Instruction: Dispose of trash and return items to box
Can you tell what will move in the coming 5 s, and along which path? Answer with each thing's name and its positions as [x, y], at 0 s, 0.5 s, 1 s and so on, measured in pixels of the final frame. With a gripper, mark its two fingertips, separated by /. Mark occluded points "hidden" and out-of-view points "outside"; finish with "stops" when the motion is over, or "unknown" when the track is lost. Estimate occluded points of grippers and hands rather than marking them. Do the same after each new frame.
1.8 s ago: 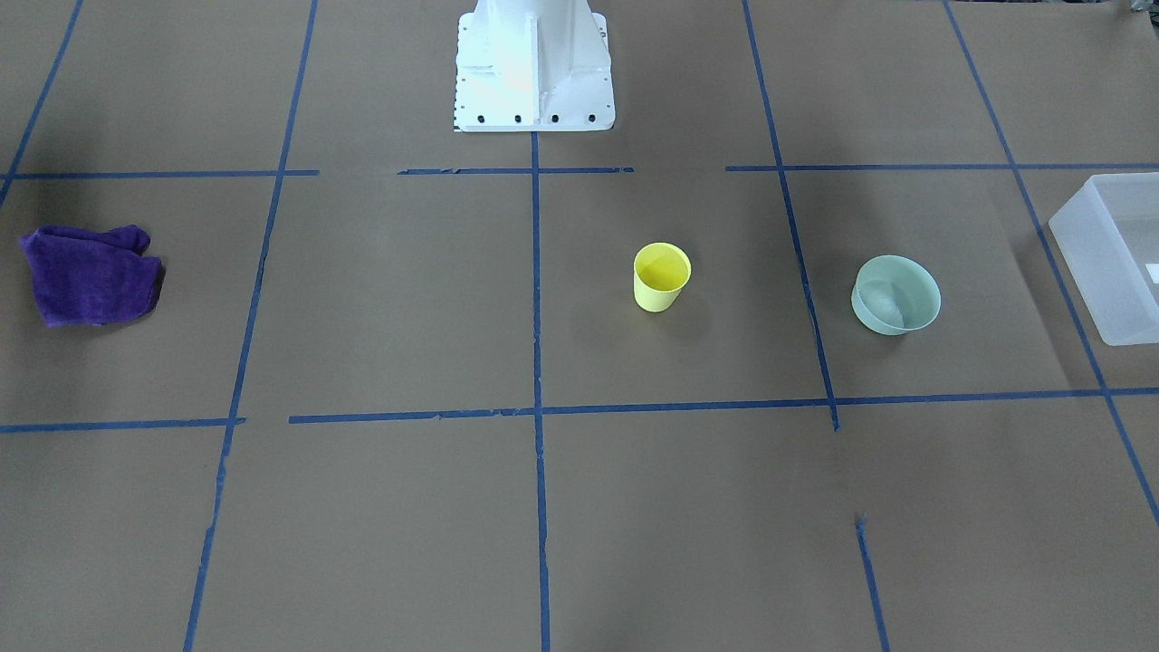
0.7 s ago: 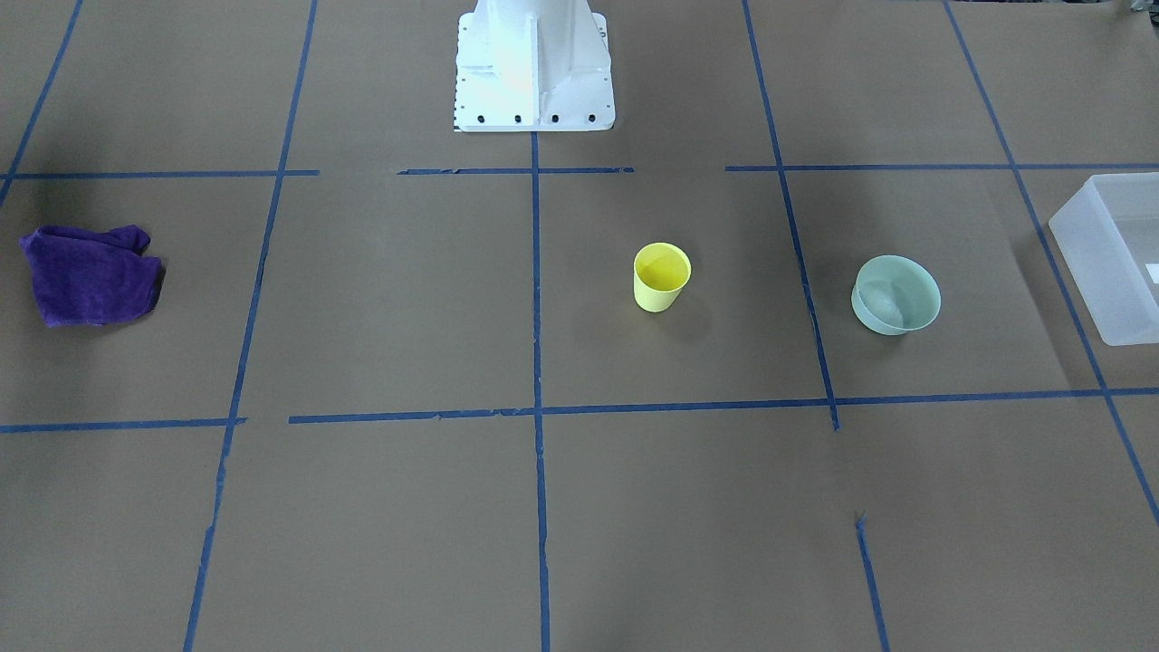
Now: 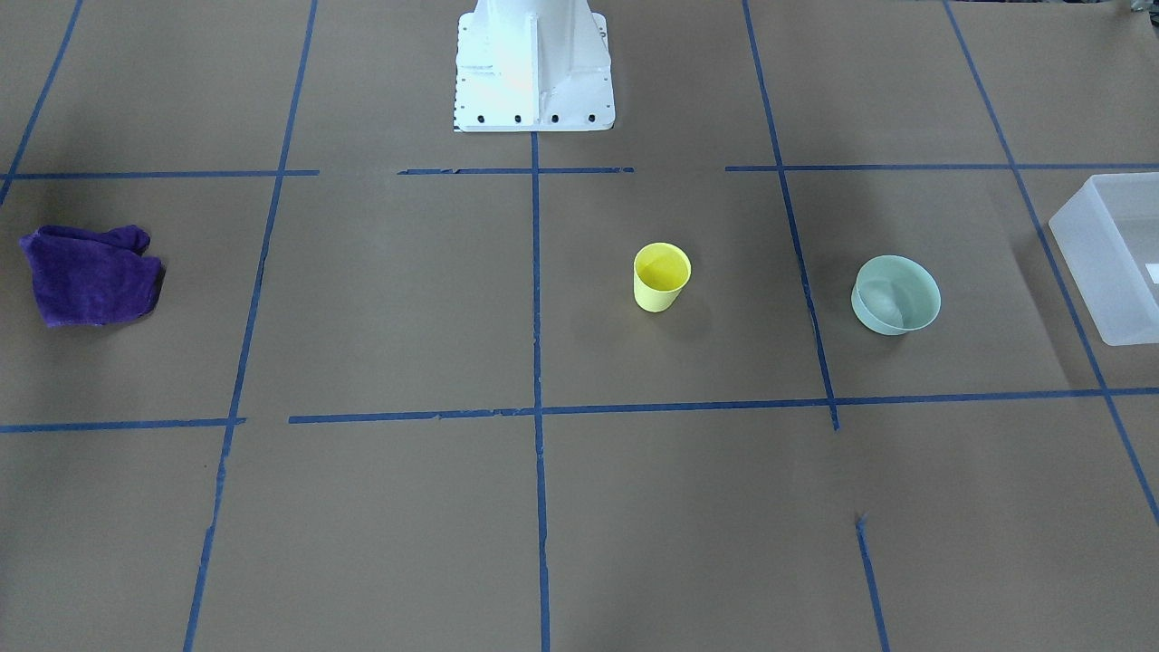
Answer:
yellow cup: [661, 277] [661, 277] [661, 277] [661, 277] [661, 277] [661, 277] [659, 273] [651, 261] [683, 251] [844, 228] hidden
robot's left gripper: outside [1104, 217]/[1029, 200] [852, 231]/[784, 224] [756, 261]/[695, 260] [731, 255]/[672, 260] [719, 254]/[661, 260] [707, 263]/[658, 268] [680, 266]/[666, 267] [701, 254]/[699, 254] [920, 226]/[918, 226] outside

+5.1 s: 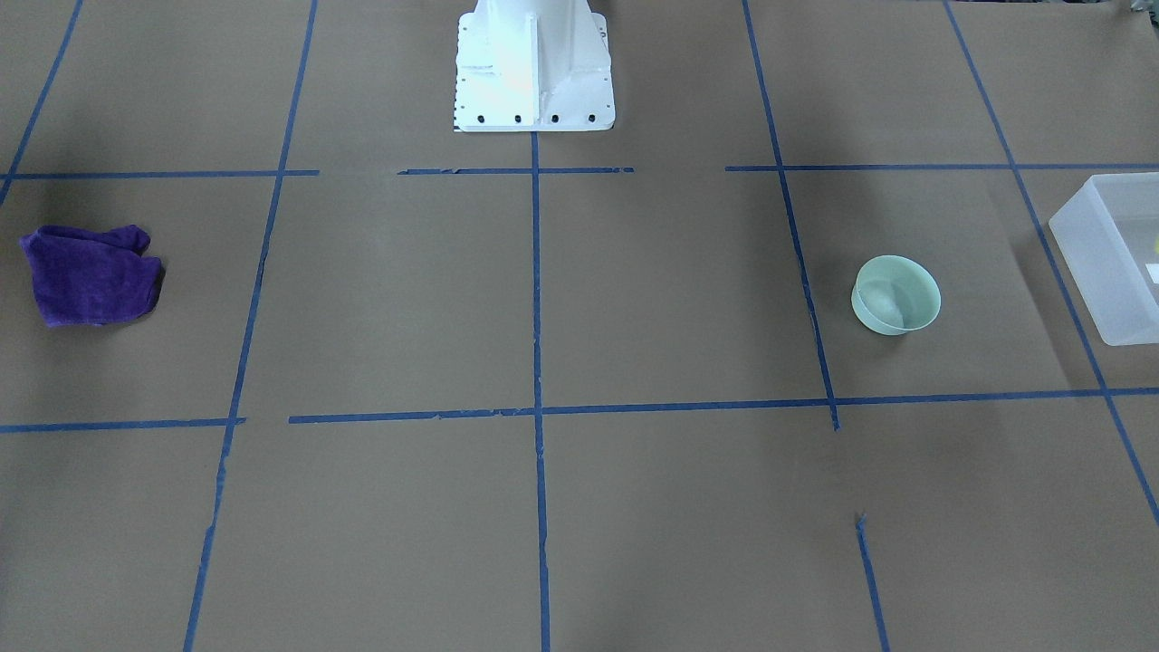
purple cloth: [91, 275] [91, 275] [91, 275] [91, 275] [91, 275] [84, 274] [70, 271] [56, 268] [47, 266] hidden hidden
robot's left gripper: outside outside outside outside/[1152, 244] outside outside outside outside outside outside/[1149, 216] [1110, 265]/[1043, 255]
robot's right gripper: outside outside outside outside outside [57, 251]/outside [72, 246]/[9, 258] [61, 254]/[44, 257] outside outside outside

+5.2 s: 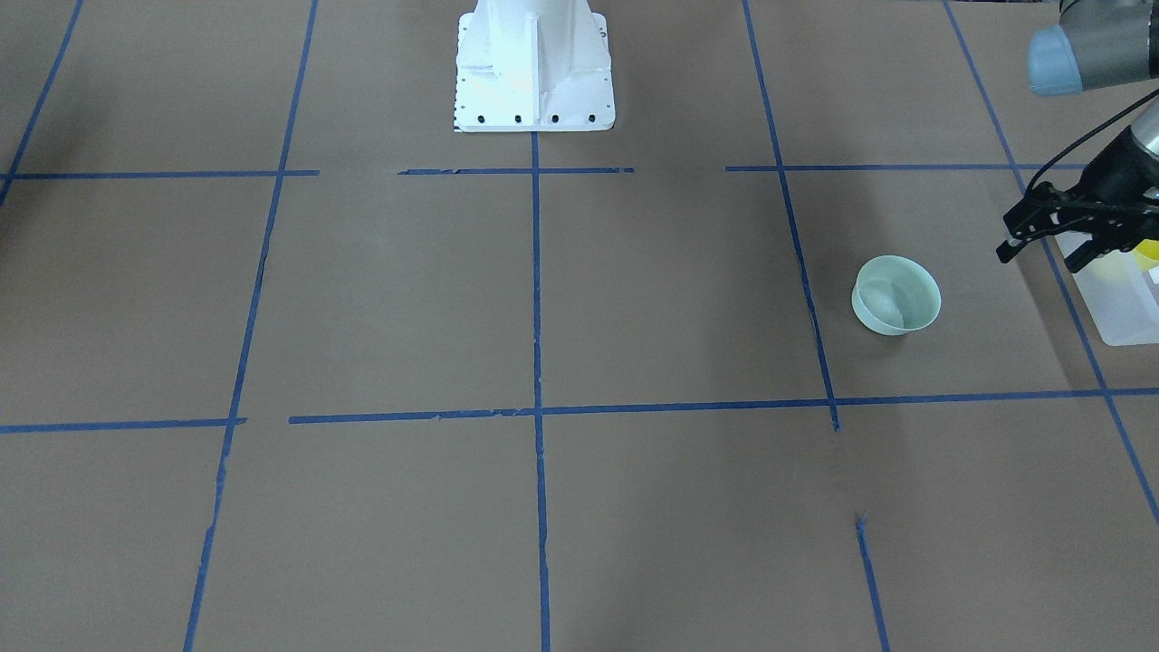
pale green bowl: [896, 295] [896, 295] [896, 295] [896, 295] [896, 295] [896, 295] [944, 267] [998, 235] hidden hidden hidden
robot's left gripper: [1065, 269]/[1001, 259] [994, 282]/[936, 274] [967, 285]/[912, 279] [947, 295]/[897, 288] [933, 297]/[899, 293] [924, 297]/[901, 294] [914, 293]/[913, 293] [1009, 252]/[1007, 251] outside outside outside

